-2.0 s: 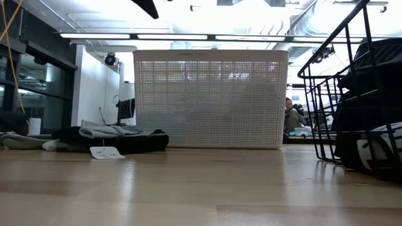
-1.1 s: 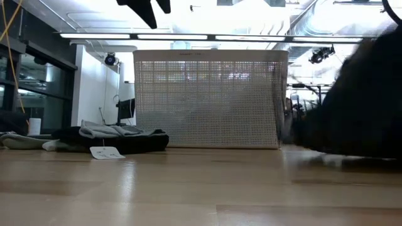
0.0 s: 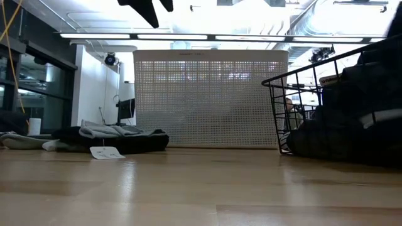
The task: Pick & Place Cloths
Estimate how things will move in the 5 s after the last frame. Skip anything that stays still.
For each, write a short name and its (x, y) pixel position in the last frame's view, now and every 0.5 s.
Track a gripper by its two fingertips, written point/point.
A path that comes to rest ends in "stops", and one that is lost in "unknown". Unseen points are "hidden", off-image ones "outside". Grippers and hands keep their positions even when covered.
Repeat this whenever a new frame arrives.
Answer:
light gray sock with tag: (114, 131) (114, 131) (114, 131) (114, 131) (114, 131) (114, 131) (114, 131) (114, 132) (114, 132) (128, 115) (142, 98)
robot's left gripper: (160, 20)/(174, 4) (163, 19)/(177, 2) (162, 19)/(176, 2) (159, 20)/(174, 3) (146, 34)/(160, 28) (134, 60)/(147, 64) (103, 96)/(116, 106) (90, 116)/(104, 127) (99, 122)/(104, 125) (102, 116)/(102, 116) (128, 58)/(128, 58)
robot's right gripper: outside (398, 74)/(384, 79) outside/(399, 93) (397, 36)/(384, 48) (362, 5)/(360, 19) outside/(351, 9) outside/(350, 9) outside/(348, 8) outside/(345, 11) stops

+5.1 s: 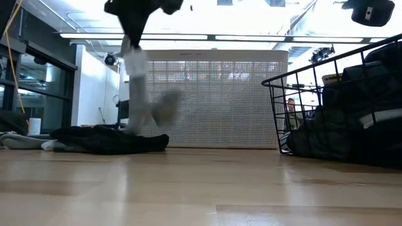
light gray sock with tag: (144, 94) (136, 70) (53, 36) hidden hidden hidden hidden hidden hidden hidden hidden
robot's left gripper: (135, 45)/(135, 45) outside outside outside stops

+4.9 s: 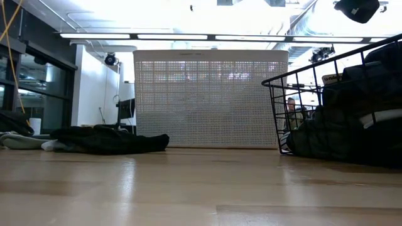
robot's left gripper: outside outside outside outside outside outside outside outside (111, 41)/(107, 34) (120, 96)/(101, 94) (112, 127)/(88, 127)
robot's right gripper: outside/(337, 9) outside/(337, 9) outside/(337, 9) outside/(337, 9) outside/(340, 8) outside/(343, 7) outside/(347, 5) outside/(347, 5) outside/(346, 7) (346, 2)/(341, 16) (342, 4)/(339, 18)

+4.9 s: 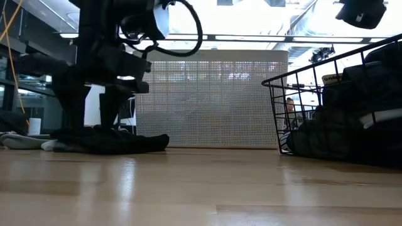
black sock: (111, 141) (111, 141) (109, 139) (120, 106) (124, 60) (93, 35) hidden hidden hidden hidden hidden
robot's left gripper: (109, 124)/(86, 124) (117, 135)/(102, 137) (107, 134)/(106, 134) (120, 77)/(120, 77) outside outside outside outside stops
robot's right gripper: (342, 4)/(339, 18) (339, 5)/(336, 19) (337, 6)/(334, 19) (338, 6)/(335, 19) (338, 6)/(335, 19) (343, 4)/(339, 18) (345, 4)/(340, 18) (345, 4)/(341, 18) (344, 2)/(340, 17) (334, 11)/(332, 23) (337, 20)/(335, 32)

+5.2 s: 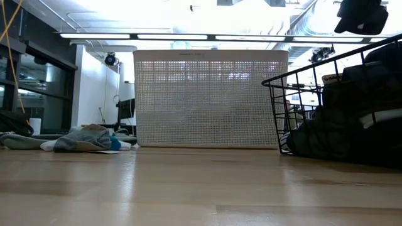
robot's left gripper: outside outside outside outside outside outside (50, 7)/(69, 0) (99, 65)/(113, 70) (82, 106)/(99, 114) (77, 126)/(107, 137) (86, 139)/(106, 144)
robot's right gripper: (339, 19)/(338, 31) (342, 18)/(341, 31) (344, 17)/(343, 30) (345, 17)/(343, 30) (347, 15)/(346, 30) (351, 14)/(350, 29) (356, 12)/(354, 27) outside/(372, 15) outside/(381, 7) outside/(378, 10) outside/(378, 10)

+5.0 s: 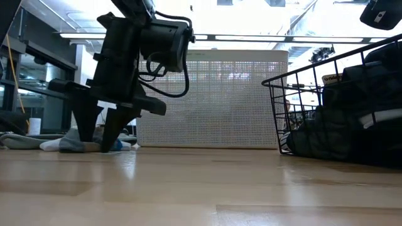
gray sock with blue and orange patches: (89, 141) (88, 139) (106, 113) (86, 52) (74, 16) hidden hidden hidden hidden hidden hidden
robot's left gripper: (86, 139)/(106, 144) (95, 141)/(96, 142) (116, 87)/(116, 87) (117, 3)/(117, 3) outside outside stops
robot's right gripper: outside/(378, 10) outside/(378, 10) outside/(378, 10) outside/(379, 9) outside/(379, 9) outside/(376, 10) outside/(374, 11) (368, 3)/(363, 17) (367, 6)/(362, 20) stops

